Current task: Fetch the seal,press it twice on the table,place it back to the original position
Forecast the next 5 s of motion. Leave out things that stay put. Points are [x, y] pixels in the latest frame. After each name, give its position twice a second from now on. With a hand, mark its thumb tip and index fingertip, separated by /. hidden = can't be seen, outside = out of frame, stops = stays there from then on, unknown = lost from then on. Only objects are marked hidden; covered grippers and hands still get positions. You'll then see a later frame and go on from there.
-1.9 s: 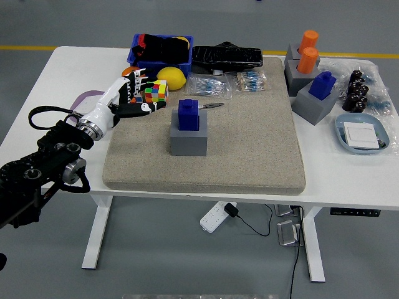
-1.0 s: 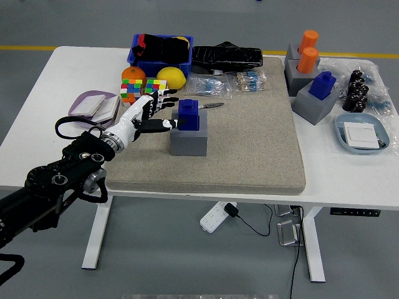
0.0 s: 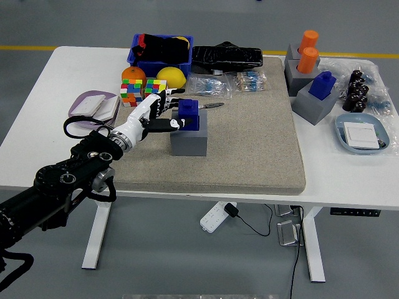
blue seal: [189, 116] [189, 116] [189, 115] [188, 111] [172, 100] [153, 102] [145, 116] [142, 127] [141, 134] [144, 134] [147, 120]
black and white robot hand: [191, 121]/[185, 90] [191, 121]/[185, 93] [191, 119]/[187, 93] [190, 113]/[186, 90] [174, 101]/[166, 80] [155, 103]/[145, 84] [147, 117]/[138, 99] [144, 127]/[136, 110] [143, 136]/[133, 119] [146, 137]/[135, 119] [149, 124]/[138, 104]

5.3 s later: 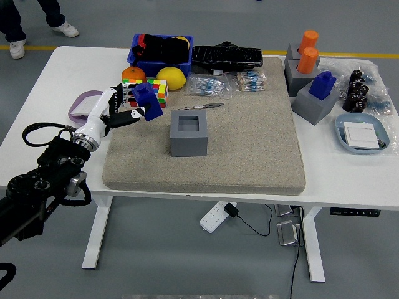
blue seal: [148, 102] [174, 104] [186, 110] [190, 113] [191, 114] [189, 114] stops
black and white robot hand: [150, 105]/[138, 85] [175, 109]/[167, 85] [187, 116]/[181, 91] [192, 118]/[186, 94] [193, 118]/[188, 94] [191, 119]/[187, 95] [190, 120]/[187, 95] [191, 119]/[188, 94] [190, 120]/[188, 96] stops

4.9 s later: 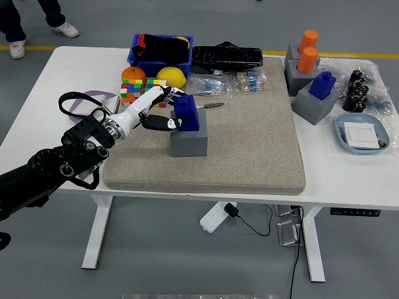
black and white robot hand: [187, 120]/[186, 95] [191, 123]/[190, 98] [188, 121]/[188, 96] [187, 123]/[187, 98] [189, 124]/[189, 99] [188, 123]/[188, 98] [187, 125]/[188, 98] [186, 127]/[188, 95] [186, 125]/[184, 88] [180, 100]/[170, 75] [155, 88]/[140, 71]

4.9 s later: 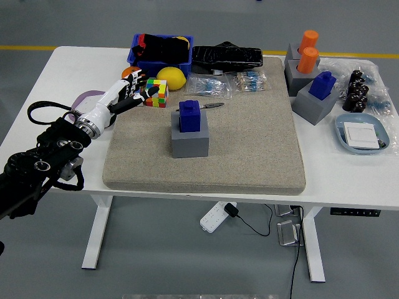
black and white robot hand: [158, 88]/[142, 70] [143, 87]/[132, 71] [125, 92]/[113, 77] [103, 97]/[92, 87] [95, 101]/[83, 93] [95, 101]/[84, 93] [98, 101]/[87, 93] [100, 101]/[89, 93] [102, 102]/[91, 94] [105, 104]/[95, 95] [108, 105]/[97, 95]

